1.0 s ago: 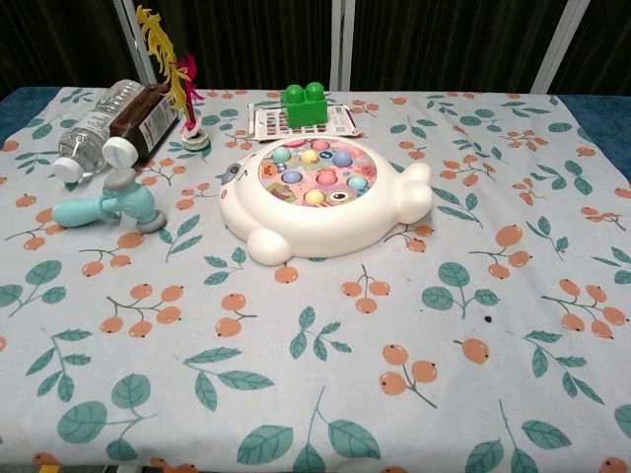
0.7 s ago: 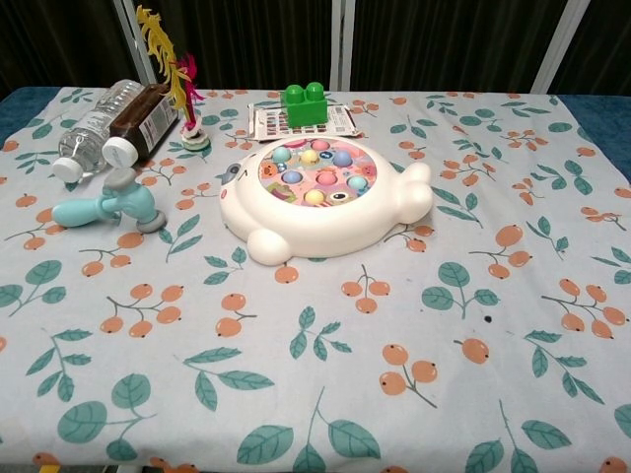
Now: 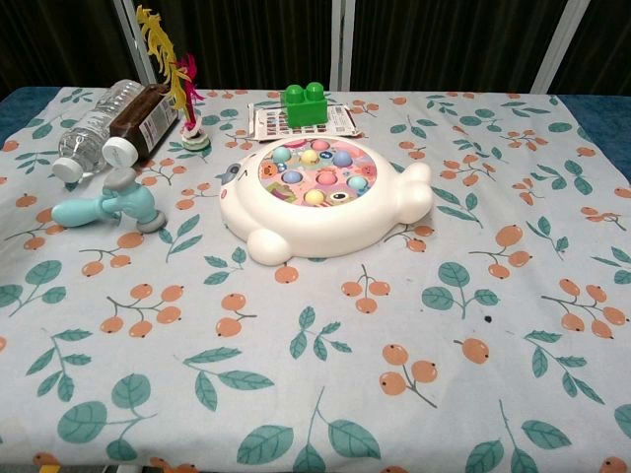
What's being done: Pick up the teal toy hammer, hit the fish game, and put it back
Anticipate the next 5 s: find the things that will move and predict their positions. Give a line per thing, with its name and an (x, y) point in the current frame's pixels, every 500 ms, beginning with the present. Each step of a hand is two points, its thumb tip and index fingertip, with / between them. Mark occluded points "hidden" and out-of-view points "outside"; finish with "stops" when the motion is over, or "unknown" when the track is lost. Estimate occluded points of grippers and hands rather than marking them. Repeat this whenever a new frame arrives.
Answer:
teal toy hammer: (111, 203) (111, 203) (111, 203) (111, 203) (111, 203) (111, 203) (112, 203) (112, 203) (115, 200) (126, 162) (212, 127)
robot hand: outside (75, 218)/(104, 160) (96, 221)/(108, 185) (109, 218)/(116, 185) (111, 219)/(117, 187) (116, 218)/(117, 187) (121, 217)/(118, 188) (123, 212)/(118, 191) (126, 209)/(119, 190) (137, 171)/(128, 154) (223, 136)/(210, 118)

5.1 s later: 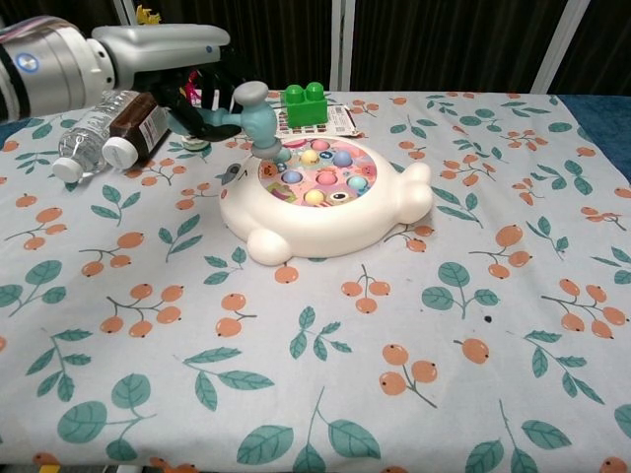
teal toy hammer: (229, 120) (255, 136) (251, 137) (249, 142) (240, 120) (241, 117) (168, 140) (123, 188) (125, 199) stops
robot hand: (241, 129)/(226, 111) (270, 146)/(251, 127) (266, 147)/(248, 127) (265, 151)/(246, 132) (254, 129)/(237, 111) (255, 127)/(237, 108) (184, 149)/(164, 132) (137, 198)/(119, 182) (137, 216)/(123, 193) (123, 211)/(121, 172) (104, 189)/(115, 141)

